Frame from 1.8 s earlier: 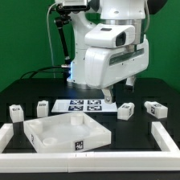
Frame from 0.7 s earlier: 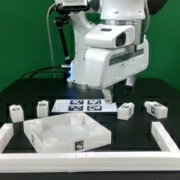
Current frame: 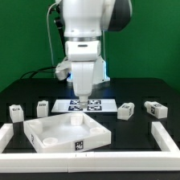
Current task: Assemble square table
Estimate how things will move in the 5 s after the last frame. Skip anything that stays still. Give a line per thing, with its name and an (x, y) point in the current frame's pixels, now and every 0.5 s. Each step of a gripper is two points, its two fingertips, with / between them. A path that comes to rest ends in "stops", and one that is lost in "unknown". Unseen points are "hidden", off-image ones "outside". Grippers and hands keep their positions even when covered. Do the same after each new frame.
white square tabletop: (66, 133) (66, 133) (66, 133) (69, 133) (72, 134) (80, 135) (106, 139) (118, 139) (122, 140) stops
gripper: (86, 106)/(86, 98) (66, 114)/(58, 105) (60, 124)/(53, 114) (57, 122)/(54, 118) (56, 120)/(55, 119) (74, 120)/(73, 119) (104, 125)/(104, 124) (120, 125)/(119, 124) (118, 125)/(117, 123) (119, 131)/(116, 118) (119, 132)/(116, 118)

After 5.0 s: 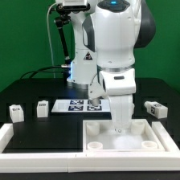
white table leg: (157, 109) (157, 109) (157, 109) (157, 109) (157, 109) (157, 109) (157, 109) (157, 109) (157, 109) (156, 106) (148, 87)
gripper: (119, 132)/(116, 118) (126, 116)/(128, 105) (146, 106)/(159, 97) (149, 105)/(168, 99) (157, 105)/(176, 100) (156, 107)/(173, 101) (152, 107)/(170, 101) (151, 111)/(168, 105) (154, 110)/(165, 106) (156, 110)/(163, 107) (147, 89)/(155, 86)

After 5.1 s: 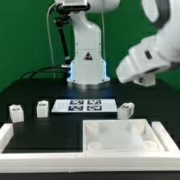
white table leg: (144, 79) (143, 84) (138, 71) (137, 74) (136, 77) (134, 82) (136, 92) (135, 102) (138, 110) (147, 112) (145, 108)
gripper: (142, 80)/(151, 77) (140, 82)/(149, 79) (133, 69)/(143, 66) (135, 76)/(146, 74) (128, 71)/(139, 70) (126, 78)/(137, 77) (124, 83)/(136, 82) (133, 97)/(144, 95) (126, 108)/(137, 105) (141, 106)/(151, 103) (139, 107)/(150, 104)

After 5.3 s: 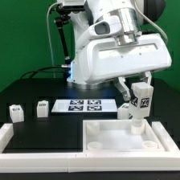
white square tabletop: (122, 140) (122, 140) (122, 140) (122, 140) (122, 139) (122, 139) (124, 138) (126, 137) stops
white table leg: (141, 103) (144, 108) (147, 114) (150, 119) (151, 123) (152, 126) (154, 128) stops
gripper: (132, 99)/(143, 96) (136, 100)/(147, 97) (141, 109)/(152, 106) (142, 116)/(153, 112) (142, 119)/(154, 115) (143, 123)/(154, 119) (146, 124)/(157, 120) (140, 126)/(161, 119) (138, 127)/(163, 118) (138, 123)/(163, 114) (143, 117)/(169, 107)

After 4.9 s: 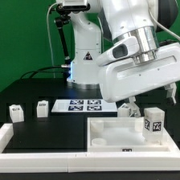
white table leg: (154, 128) (154, 128) (154, 128) (154, 128) (153, 128) (151, 127) (150, 128) (155, 131) (156, 132) stops
gripper: (143, 117)/(168, 107) (146, 117)/(171, 106) (140, 116)/(168, 109) (140, 117)/(168, 110) (141, 125)/(169, 117) (147, 123)/(160, 119) (140, 121)/(155, 120) (148, 122)/(158, 125) (149, 122)/(158, 125) (144, 122)/(175, 123) (143, 126)/(174, 121)

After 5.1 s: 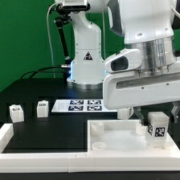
white table leg: (157, 132) (155, 132) (153, 132) (155, 133) stops
gripper: (146, 126)/(171, 122) (149, 124)/(165, 124) (150, 123)/(159, 127) (144, 125)/(170, 126) (138, 127)/(171, 122) (145, 129)/(163, 124) (148, 126)/(162, 125) (151, 126)/(161, 129) (155, 125)/(163, 129) (144, 125)/(170, 130) (141, 125)/(174, 123)

